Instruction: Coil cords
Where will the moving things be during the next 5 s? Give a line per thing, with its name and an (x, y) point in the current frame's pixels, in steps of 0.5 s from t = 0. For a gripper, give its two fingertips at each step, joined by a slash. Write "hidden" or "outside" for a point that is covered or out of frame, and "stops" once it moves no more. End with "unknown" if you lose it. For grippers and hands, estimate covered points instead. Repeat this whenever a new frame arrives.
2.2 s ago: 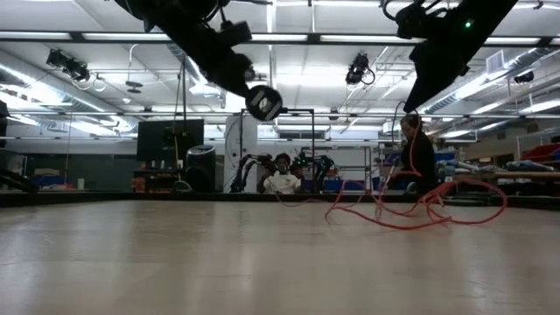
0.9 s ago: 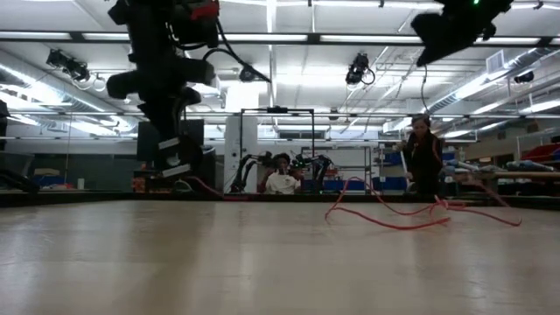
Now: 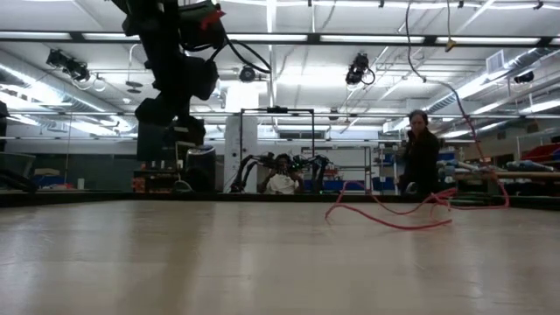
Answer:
black spool: (185, 136) (208, 111) (261, 75) (288, 18) (296, 47) (290, 66) (274, 93) (253, 116) (213, 121) (193, 123) (220, 118)
red cord: (433, 171) (444, 171) (448, 171) (448, 179) (414, 173) (406, 173) (411, 174) (415, 174) (412, 170) (410, 167) (417, 167)
robot's left gripper: (186, 121)/(186, 121) (203, 104)/(203, 104) (252, 77)/(252, 77) (280, 28)/(280, 28) (286, 55)/(286, 55) (280, 71)/(280, 71) (272, 77)/(272, 77) (239, 121)/(239, 121) (203, 118)/(203, 118) (190, 110)/(190, 110) (204, 112)/(204, 112)
robot's right gripper: outside outside outside outside outside (410, 35)/(410, 35) (421, 42)/(421, 42) (434, 28)/(434, 28) (438, 24)/(438, 24) outside outside

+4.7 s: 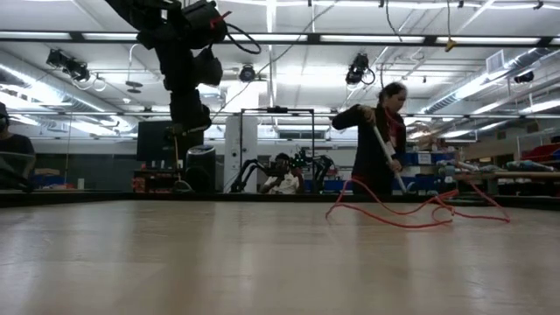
black spool: (191, 123) (239, 115) (275, 48) (290, 6) (294, 41) (261, 115) (280, 79) (289, 47) (279, 69) (246, 126) (260, 94)
red cord: (409, 166) (422, 168) (424, 170) (411, 171) (409, 166) (417, 166) (417, 165) (417, 164) (417, 164) (413, 168) (406, 170)
robot's left gripper: (191, 109)/(191, 109) (230, 111)/(230, 111) (267, 54)/(267, 54) (284, 14)/(284, 13) (284, 51)/(284, 51) (249, 115)/(249, 115) (276, 76)/(276, 76) (280, 62)/(280, 62) (273, 65)/(273, 65) (228, 129)/(228, 129) (249, 97)/(249, 97)
robot's right gripper: outside outside outside outside (419, 9)/(419, 9) (435, 11)/(435, 11) (426, 22)/(426, 22) (423, 28)/(423, 28) (433, 27)/(433, 27) (422, 18)/(422, 18) outside

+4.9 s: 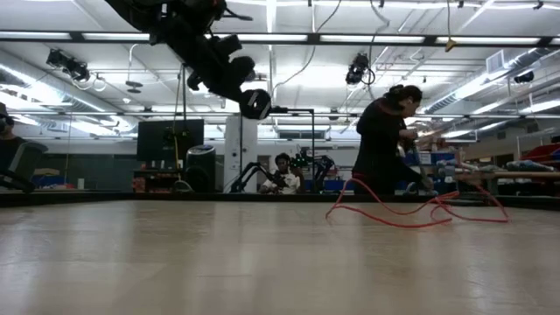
black spool: (255, 104) (277, 55) (287, 22) (294, 3) (292, 20) (287, 70) (272, 101) (244, 118) (247, 109) (258, 94) (270, 69)
red cord: (407, 170) (404, 173) (396, 180) (389, 185) (390, 186) (404, 190) (409, 190) (409, 187) (406, 182) (401, 177) (398, 177)
robot's left gripper: (245, 104)/(245, 104) (269, 61)/(269, 61) (281, 17)/(281, 16) (289, 6)/(290, 5) (284, 19)/(284, 19) (280, 69)/(280, 69) (266, 95)/(266, 95) (232, 115)/(232, 115) (225, 113)/(225, 113) (248, 98)/(248, 98) (265, 78)/(265, 78)
robot's right gripper: outside outside outside (326, 48)/(326, 48) (364, 114)/(364, 114) (397, 117)/(397, 117) (418, 111)/(418, 111) (394, 73)/(394, 73) outside outside outside

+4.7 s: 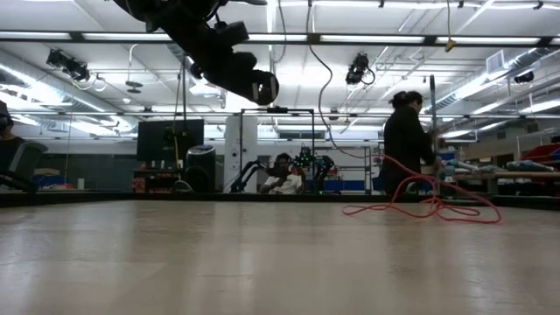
black spool: (263, 88) (275, 56) (288, 24) (293, 16) (282, 68) (264, 98) (283, 86) (302, 74) (304, 84) (319, 53) (327, 40)
red cord: (399, 175) (398, 178) (397, 180) (401, 183) (408, 183) (404, 181) (399, 178) (393, 174) (383, 175) (383, 178) (388, 180)
robot's left gripper: (249, 97)/(249, 97) (283, 52)/(283, 52) (297, 14)/(297, 14) (295, 24)/(295, 23) (267, 93)/(267, 93) (242, 112)/(242, 112) (260, 80)/(260, 80) (292, 79)/(292, 79) (289, 92)/(289, 93) (308, 67)/(308, 67) (318, 56)/(318, 56)
robot's right gripper: outside outside (332, 43)/(332, 43) (391, 102)/(391, 102) (407, 92)/(408, 92) (366, 51)/(366, 51) (332, 7)/(332, 7) (335, 5)/(335, 5) outside outside (341, 28)/(341, 28)

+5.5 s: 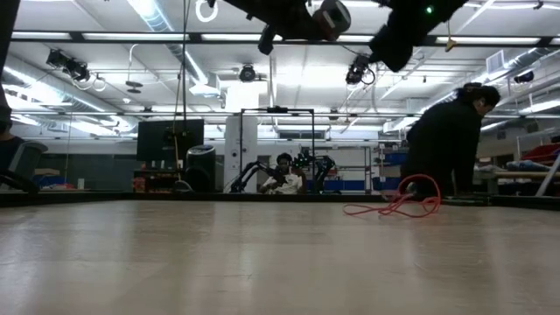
black spool: (332, 19) (318, 57) (304, 70) (314, 49) (327, 25) (331, 23) (331, 26) (331, 24) (333, 20) stops
red cord: (394, 184) (397, 183) (390, 182) (383, 180) (383, 181) (385, 183) (384, 184) stops
robot's left gripper: (325, 38)/(325, 38) (302, 73)/(302, 73) (289, 84)/(289, 84) (303, 65)/(304, 65) (322, 40)/(322, 40) (323, 40)/(323, 40) (319, 50)/(319, 50) (322, 43)/(322, 43) (323, 40)/(323, 40) (324, 37)/(325, 36) (326, 33)/(326, 33)
robot's right gripper: (370, 60)/(370, 60) (390, 84)/(390, 84) (352, 44)/(352, 44) (327, 27)/(327, 27) (319, 26)/(319, 26) (337, 62)/(338, 62) (358, 125)/(361, 123) (375, 160)/(377, 162) (397, 158)/(396, 169) (366, 143)/(369, 143) (352, 166)/(356, 163)

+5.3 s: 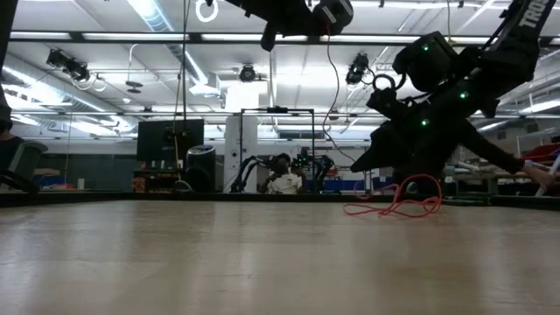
black spool: (333, 15) (316, 54) (298, 79) (284, 98) (294, 96) (309, 71) (328, 31) (335, 10) (335, 2) stops
red cord: (382, 181) (383, 187) (391, 180) (386, 173) (377, 166) (377, 163) (388, 166) (404, 171) stops
robot's left gripper: (326, 33)/(326, 33) (307, 69)/(307, 68) (282, 92)/(282, 92) (264, 104)/(264, 104) (281, 110)/(282, 110) (294, 95)/(294, 95) (329, 48)/(329, 48) (345, 18)/(345, 18) (347, 9)/(347, 8) (350, 2)/(351, 1) (345, 28)/(345, 28)
robot's right gripper: (351, 170)/(353, 169) (376, 158)/(376, 157) (382, 92)/(382, 92) (369, 26)/(369, 26) outside outside (342, 0)/(342, 0) (382, 63)/(382, 63) (359, 42)/(359, 42) (374, 90)/(374, 90) (351, 51)/(351, 51)

